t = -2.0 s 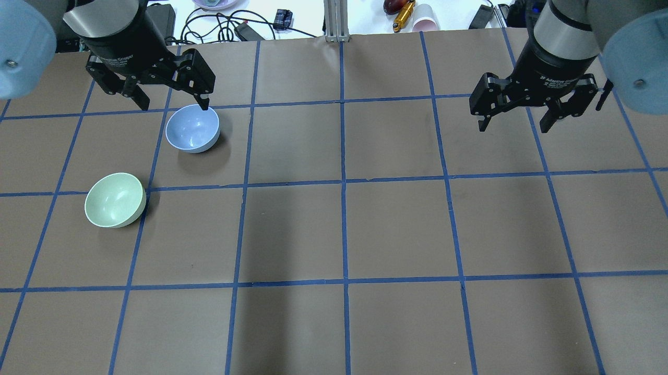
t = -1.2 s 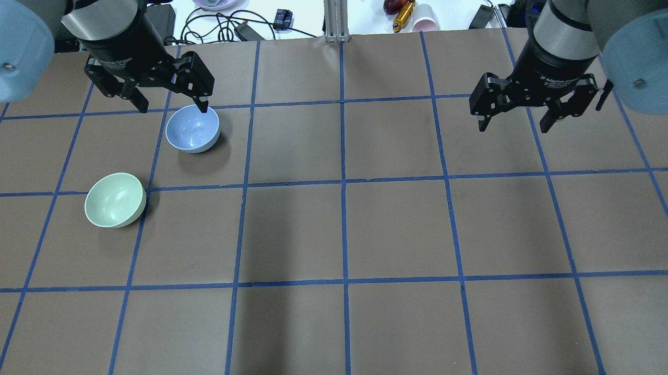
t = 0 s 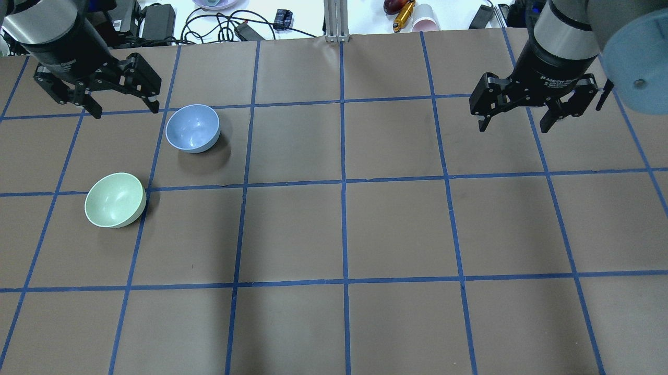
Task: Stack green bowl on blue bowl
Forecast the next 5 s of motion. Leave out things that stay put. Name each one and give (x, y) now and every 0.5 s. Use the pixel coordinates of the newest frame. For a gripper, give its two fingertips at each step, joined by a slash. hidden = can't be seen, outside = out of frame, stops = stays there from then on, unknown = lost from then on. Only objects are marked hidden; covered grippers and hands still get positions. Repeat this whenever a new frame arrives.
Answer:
robot's left gripper: (103, 114)/(156, 109) (68, 145)/(115, 139) (64, 167)/(104, 162) (67, 189)/(103, 185) (76, 198)/(110, 196) (77, 205)/(108, 203) (89, 208)/(118, 205) (94, 209)/(120, 206) (107, 209)/(113, 209) (106, 209)/(110, 208) (93, 195)/(95, 195)

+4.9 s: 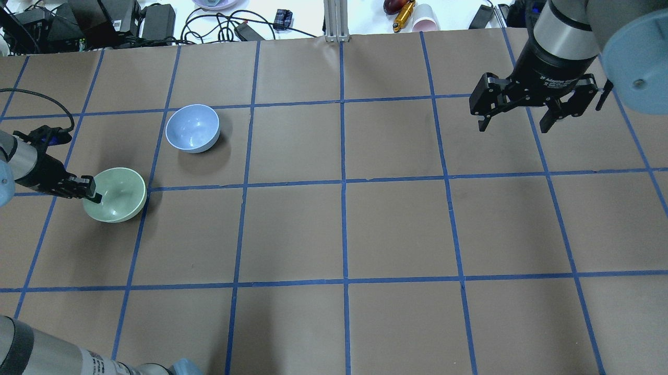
green bowl: (115, 195) (96, 170) (101, 143) (131, 117) (164, 110) (176, 112) (178, 116) stops
robot's left gripper: (98, 200)/(101, 200) (81, 183)/(83, 182) (70, 151)/(72, 150) (116, 132)/(118, 131) (152, 122)/(154, 121) (160, 125)/(162, 124) (161, 129)/(163, 128) stops

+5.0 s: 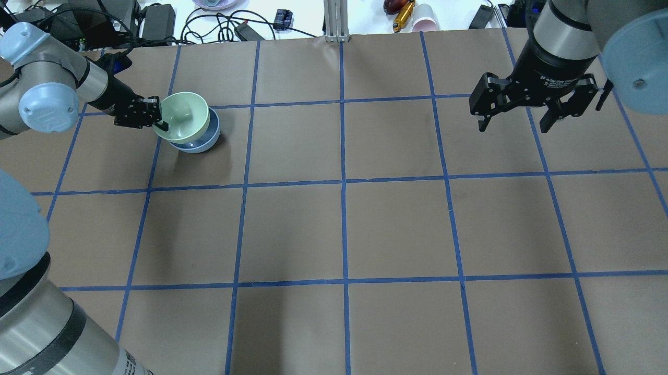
robot's left gripper: (165, 129)/(167, 128) (162, 128)/(170, 125) (147, 127)/(174, 115) (140, 109)/(174, 100) (156, 100)/(197, 90) (154, 99)/(202, 90) (140, 115)/(193, 109) (136, 125)/(191, 119) stops

